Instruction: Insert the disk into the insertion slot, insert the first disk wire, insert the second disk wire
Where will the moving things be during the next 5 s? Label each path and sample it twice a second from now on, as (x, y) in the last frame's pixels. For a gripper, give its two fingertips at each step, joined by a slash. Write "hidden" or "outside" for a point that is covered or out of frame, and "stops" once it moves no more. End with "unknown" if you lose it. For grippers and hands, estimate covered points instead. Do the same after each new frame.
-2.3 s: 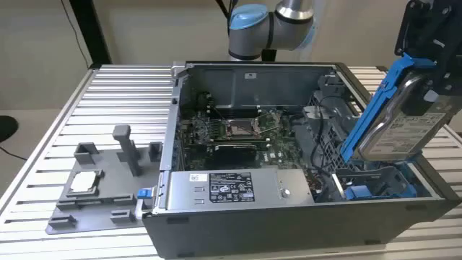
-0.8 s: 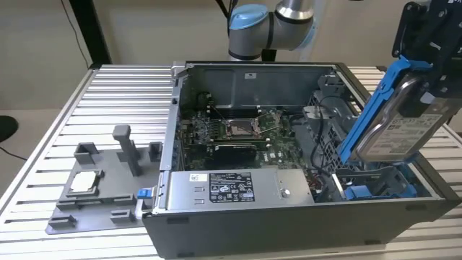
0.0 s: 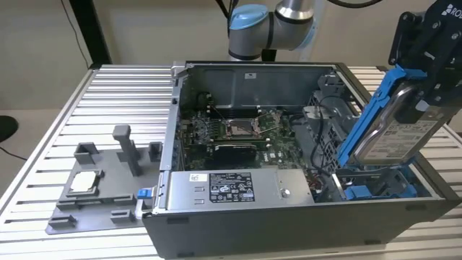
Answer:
hard disk in blue caddy: (401, 119) (402, 120) (403, 123) (403, 126) (403, 129) (402, 131) (402, 132) (402, 134) (401, 136) (400, 138) (398, 139)
gripper: (398, 112)/(398, 112) (398, 113)/(398, 113) (400, 115)/(400, 115) (400, 119)/(400, 119) (399, 122)/(399, 122) (397, 121)/(397, 121) (399, 124)/(399, 124) (399, 126)/(399, 126) (398, 129)/(398, 129) (396, 131)/(396, 131) (395, 133)/(395, 133)

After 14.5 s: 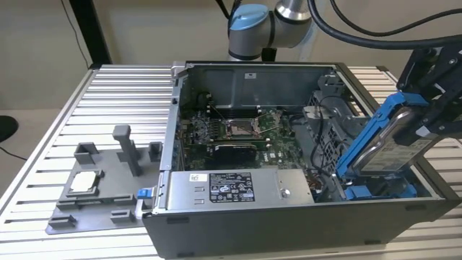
hard disk in blue caddy: (400, 136) (400, 139) (399, 140) (399, 142) (399, 143) (399, 145) (397, 147) (397, 148) (386, 159) (362, 185) (357, 190)
gripper: (395, 133)/(395, 133) (395, 135)/(395, 135) (395, 137)/(395, 137) (395, 139)/(395, 139) (395, 140)/(395, 140) (394, 142)/(394, 142) (392, 145)/(392, 145) (390, 146)/(390, 146) (381, 119)/(418, 166) stops

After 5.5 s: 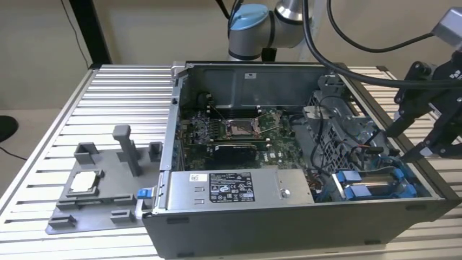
gripper: (387, 119)/(424, 167) (390, 119)/(428, 167) (388, 120)/(425, 167) (380, 121)/(415, 168) (379, 120)/(412, 167) (380, 121)/(409, 168) (377, 120)/(404, 166) (373, 119)/(398, 163) (373, 121)/(398, 165) (371, 123)/(395, 167) (370, 125)/(393, 169)

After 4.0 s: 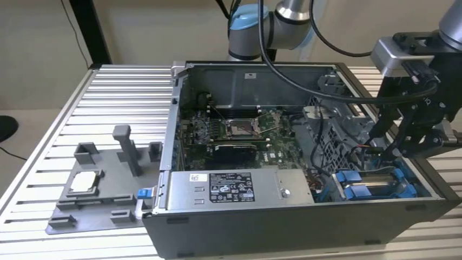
gripper: (373, 121)/(398, 165) (371, 123)/(395, 167) (370, 125)/(393, 169) (370, 125)/(393, 169) (369, 124)/(391, 167) (369, 124)/(391, 167) (370, 124)/(392, 167) (370, 124)/(392, 167) (375, 149)/(375, 149) stops

